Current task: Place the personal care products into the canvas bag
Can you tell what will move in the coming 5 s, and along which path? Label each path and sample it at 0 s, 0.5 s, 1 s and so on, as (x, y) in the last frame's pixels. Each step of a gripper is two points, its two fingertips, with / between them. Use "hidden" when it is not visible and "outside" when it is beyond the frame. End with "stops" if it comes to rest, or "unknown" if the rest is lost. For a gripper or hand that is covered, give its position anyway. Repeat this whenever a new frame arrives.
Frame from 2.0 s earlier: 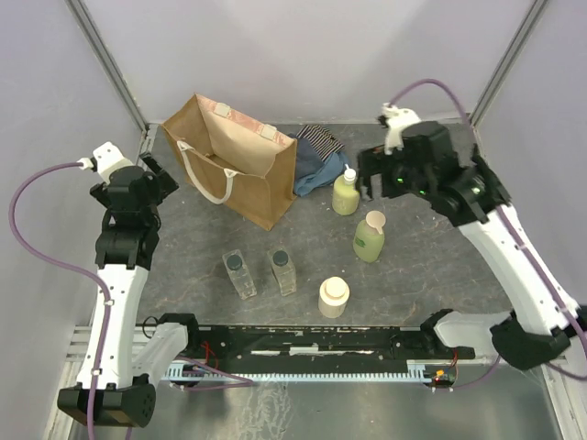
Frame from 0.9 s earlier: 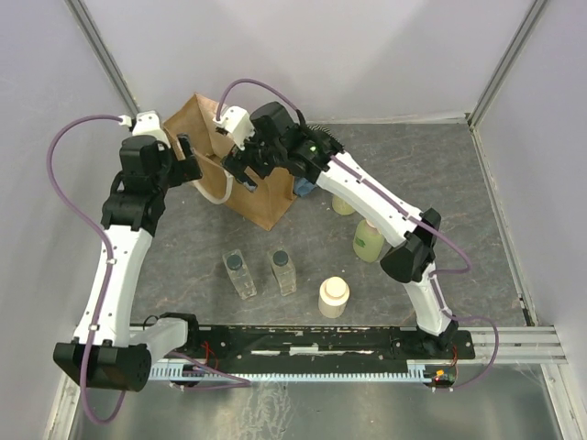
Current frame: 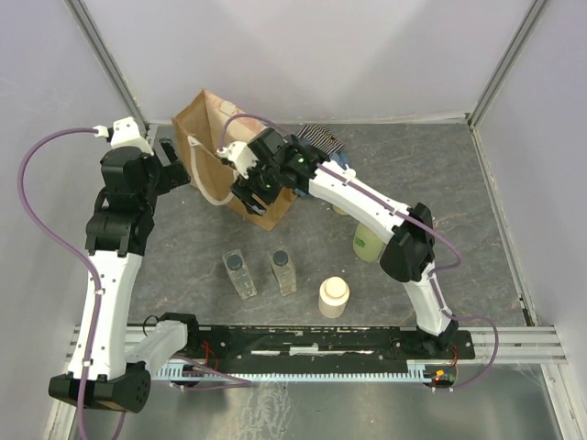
tan canvas bag: (236, 160) (260, 196) (269, 203) (273, 204) stops
yellow pump bottle: (346, 192) hidden hidden (347, 192) (347, 192) (347, 192) (347, 192) (348, 191) (348, 190) (348, 190) (343, 170)
robot's left gripper: (143, 173)/(180, 162) (144, 155)/(181, 143) (188, 144)/(221, 142) (201, 157)/(230, 158) (209, 166)/(214, 167) (203, 178)/(208, 179) stops
robot's right gripper: (249, 212)/(260, 192) (282, 248)/(293, 227) (279, 223)/(302, 195) (326, 128)/(360, 119) (335, 171)/(363, 163) (339, 189)/(362, 182) (344, 187)/(354, 184) (345, 186)/(361, 180) (343, 180)/(359, 176) (340, 176)/(356, 173) (348, 176)/(357, 174)

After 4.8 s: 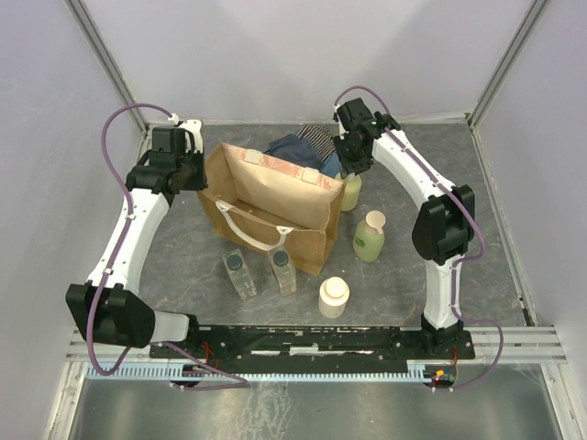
yellow pump bottle: (348, 190) (338, 147) (306, 159) (289, 194) (306, 225) (309, 232) stops
robot's right gripper: (345, 176)/(353, 174) (346, 135)/(356, 132) (300, 136)/(308, 131) (288, 182)/(295, 176) (300, 215)/(307, 208) (306, 225)/(313, 218) (290, 208)/(307, 192) (347, 177)/(383, 167) (373, 224)/(408, 220) (359, 223)/(391, 219) (363, 220)/(386, 216)

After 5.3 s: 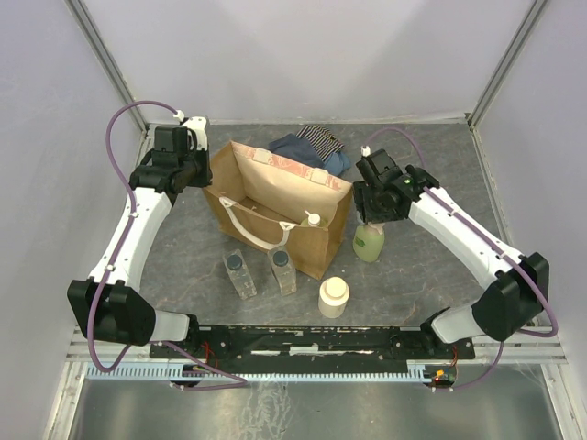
green bottle with beige pump: (369, 237) (376, 222) (391, 158) (314, 147) (278, 184) (277, 208) (281, 226) (279, 229) hidden (279, 229) (279, 229)
robot's right gripper: (362, 222)/(383, 219) (372, 223)/(390, 219) (386, 131)/(408, 125) (305, 114)/(321, 103) (256, 152)/(268, 140) (266, 186)/(278, 174) (276, 218)/(287, 205) (275, 224)/(286, 210) (272, 225)/(282, 212) (276, 192)/(301, 169) (342, 243)/(371, 224)

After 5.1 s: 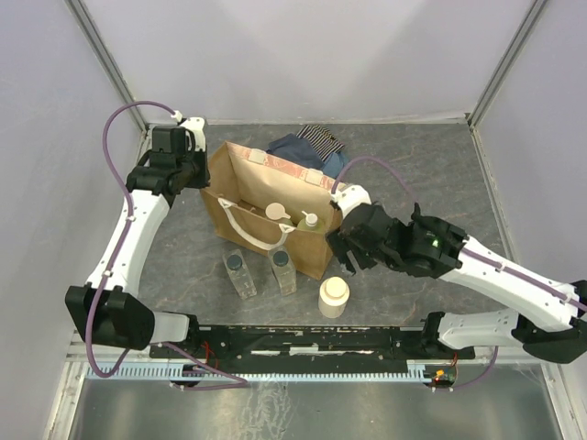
cream bottle: (334, 297) (334, 297) (332, 298) (324, 284) (295, 244) (265, 200) (255, 189) (252, 204) (258, 214) hidden hidden
robot's right gripper: (341, 259)/(369, 239) (328, 297)/(351, 273) (324, 303)/(341, 283) (331, 296)/(344, 282) (282, 238)/(297, 219) (262, 187)/(276, 169) (245, 177)/(257, 162) (242, 197)/(253, 183) (255, 211)/(265, 198) (254, 220)/(264, 208) (246, 212)/(264, 193)

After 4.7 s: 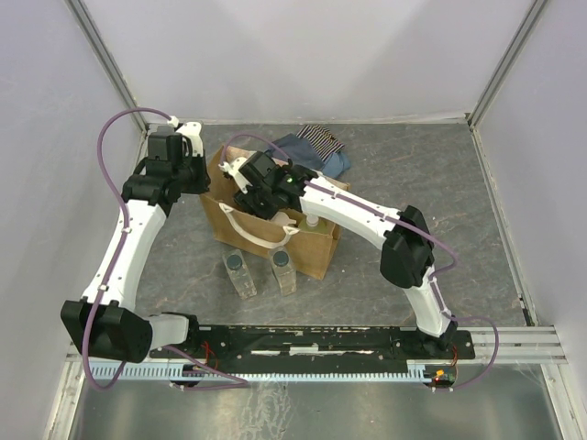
clear bottle with dark cap: (283, 271) (283, 271) (283, 271) (283, 271) (283, 271) (284, 271) (282, 273) (280, 274) (288, 273) (269, 242) (245, 184)
robot's right gripper: (254, 222)/(264, 209) (247, 199)/(269, 179) (261, 235)/(284, 208) (265, 274)/(287, 249) (275, 272)/(296, 251) (277, 275)/(295, 259) (275, 273)/(287, 261) (272, 277)/(286, 262) (281, 277)/(293, 264) (272, 242)/(285, 228) (253, 179)/(265, 169)

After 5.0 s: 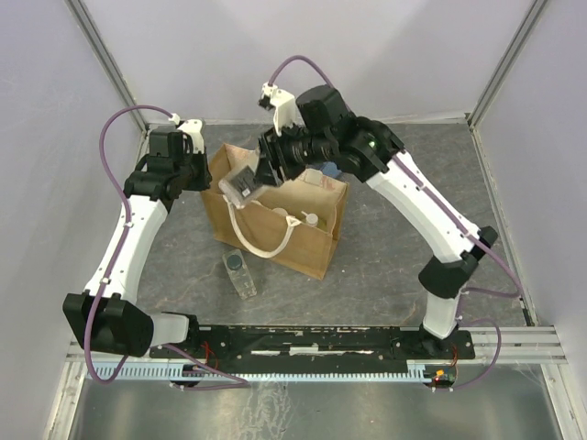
clear bottle with dark cap: (245, 183) (267, 182) (282, 187) (282, 201) (282, 213) (284, 214) stops
robot's left gripper: (208, 177)/(211, 178) (207, 177)/(210, 178) (206, 176)/(209, 176) (206, 175)/(210, 175) (206, 175)/(209, 176) (206, 175)/(209, 175) (187, 168)/(219, 171) (181, 182)/(216, 180) (195, 241)/(226, 233) (215, 255)/(246, 251) (220, 262)/(248, 259)
robot's right gripper: (253, 180)/(265, 170) (270, 177)/(282, 167) (282, 185)/(293, 174) (279, 205)/(289, 192) (281, 221)/(290, 208) (269, 208)/(284, 191) (289, 177)/(314, 156) (304, 174)/(329, 158) (300, 180)/(323, 164) stops

